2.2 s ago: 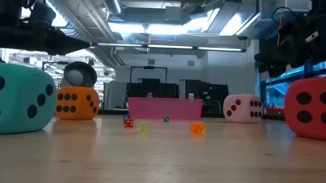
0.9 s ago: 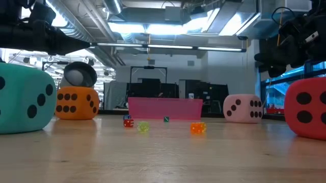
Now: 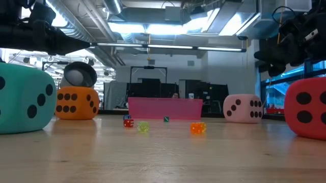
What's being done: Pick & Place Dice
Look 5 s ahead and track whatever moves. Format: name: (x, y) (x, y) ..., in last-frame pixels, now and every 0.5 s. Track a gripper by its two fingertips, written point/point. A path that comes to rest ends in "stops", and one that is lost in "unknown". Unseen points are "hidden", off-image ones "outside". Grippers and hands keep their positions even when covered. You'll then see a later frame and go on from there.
robot's left gripper: (89, 50)/(89, 50) (89, 50)/(89, 50) (89, 51)/(89, 51) (89, 51)/(89, 50) (89, 50)/(89, 50) (89, 36)/(89, 36) (83, 5)/(83, 4) (91, 19)/(89, 14) (94, 24)/(92, 19) stops
robot's right gripper: (255, 55)/(255, 56) (256, 21)/(255, 22) (261, 5)/(260, 5) outside outside (240, 3)/(240, 4) (232, 2)/(232, 2) (228, 10)/(229, 12) (230, 33)/(232, 39) (234, 65)/(237, 67) (224, 72)/(238, 80)

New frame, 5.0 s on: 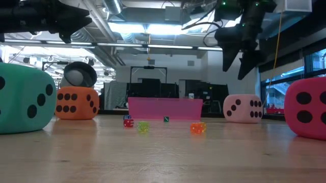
robot's left gripper: (94, 24)/(92, 19) (93, 23)/(91, 17) (93, 26)/(91, 20) (93, 26)/(91, 21) (93, 28)/(90, 23) (93, 29)/(90, 23) (93, 31)/(90, 26) stops
robot's right gripper: (224, 72)/(238, 80) (224, 75)/(236, 81) (214, 71)/(224, 77) (214, 70)/(226, 79) (218, 75)/(234, 79) (227, 89)/(243, 92) (232, 98)/(248, 97) (232, 97)/(247, 98) (225, 97)/(238, 97) (227, 95)/(240, 99) (230, 98)/(246, 98)

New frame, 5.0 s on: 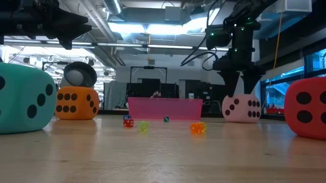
large pink foam die: (241, 108) (241, 108) (241, 108) (241, 108) (240, 108) (235, 101) (223, 88) (194, 65) (166, 41) (148, 18) (135, 1)
robot's left gripper: (93, 32)/(90, 27) (93, 33)/(90, 27) (92, 32)/(89, 26) (92, 31)/(88, 25) (92, 31)/(88, 25) (92, 32)/(88, 26) (92, 32)/(88, 26) (93, 42)/(93, 36) (94, 42)/(90, 24) (95, 35)/(86, 6) (107, 34)/(103, 5)
robot's right gripper: (230, 98)/(246, 98) (233, 98)/(247, 98) (231, 104)/(248, 103) (231, 105)/(248, 105) (233, 105)/(247, 105) (227, 94)/(241, 95) (215, 80)/(228, 82) (185, 49)/(196, 59) (166, 30)/(174, 42) (153, 6)/(157, 18) outside

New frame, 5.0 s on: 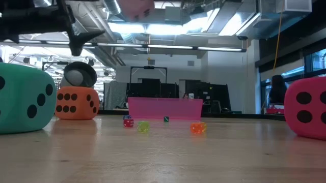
large pink foam die: (135, 1) (132, 4) (133, 4) (133, 4) (135, 8) (144, 20) (161, 53) (146, 102) (118, 103) (110, 104) (110, 104)
small dark green die: (166, 119) (166, 119) (166, 119) (166, 119) (166, 119) (166, 119) (168, 119) (178, 123) (187, 126) stops
robot's left gripper: (107, 34)/(103, 5) (130, 18)/outside (138, 28)/outside (137, 24)/(135, 2) (138, 24)/(136, 4) (138, 21)/(136, 3) (138, 21)/(137, 10) (138, 18)/(136, 6) (136, 40)/(134, 31) (122, 43)/(123, 39) (116, 48)/(121, 46)
robot's right gripper: outside outside/(138, 1) outside/(139, 0) outside/(139, 0) (136, 4)/(145, 6) (141, 9)/(152, 6) (144, 10)/(155, 6) (148, 15)/(157, 10) (160, 34)/(168, 30) (165, 39)/(174, 36) (168, 42)/(176, 40)

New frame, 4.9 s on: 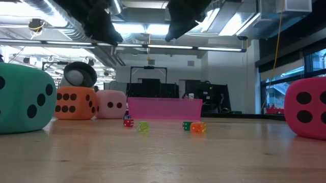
robot's left gripper: (117, 43)/(121, 40) (122, 51)/(128, 50) (126, 52)/(128, 46) (123, 55)/(124, 51) (115, 63)/(120, 60) (112, 64)/(117, 64) (116, 60)/(122, 60) (113, 63)/(122, 62) (116, 75)/(123, 69) (114, 83)/(121, 83) (106, 95)/(112, 95)
robot's right gripper: (167, 41)/(175, 39) (170, 44)/(179, 42) (170, 44)/(180, 44) (170, 44)/(180, 44) (170, 44)/(180, 44) (170, 45)/(180, 44) (170, 45)/(180, 44) (170, 45)/(180, 44) (188, 56)/(196, 52) (199, 61)/(207, 56) (201, 60)/(209, 56)

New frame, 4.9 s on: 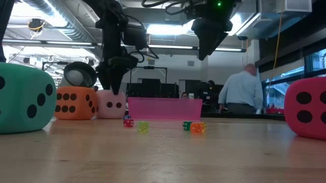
large pink foam die: (110, 104) (110, 104) (110, 104) (116, 104) (116, 104) (116, 104) (113, 104) (110, 95) (114, 64) (124, 38) (128, 32)
robot's left gripper: (106, 93)/(113, 93) (103, 104)/(108, 105) (102, 106)/(106, 109) (109, 107)/(113, 110) (110, 107)/(114, 110) (110, 107)/(113, 109) (105, 107)/(107, 109) (103, 98)/(105, 97) (108, 74)/(110, 64) (129, 40)/(128, 25) (131, 39)/(127, 27)
robot's right gripper: (201, 60)/(209, 56) (201, 60)/(209, 55) (201, 60)/(209, 55) (200, 60)/(208, 55) (201, 60)/(208, 55) (201, 60)/(208, 55) (201, 60)/(208, 55) (200, 60)/(208, 55) (201, 60)/(208, 55) (197, 59)/(204, 55) (188, 57)/(193, 54)

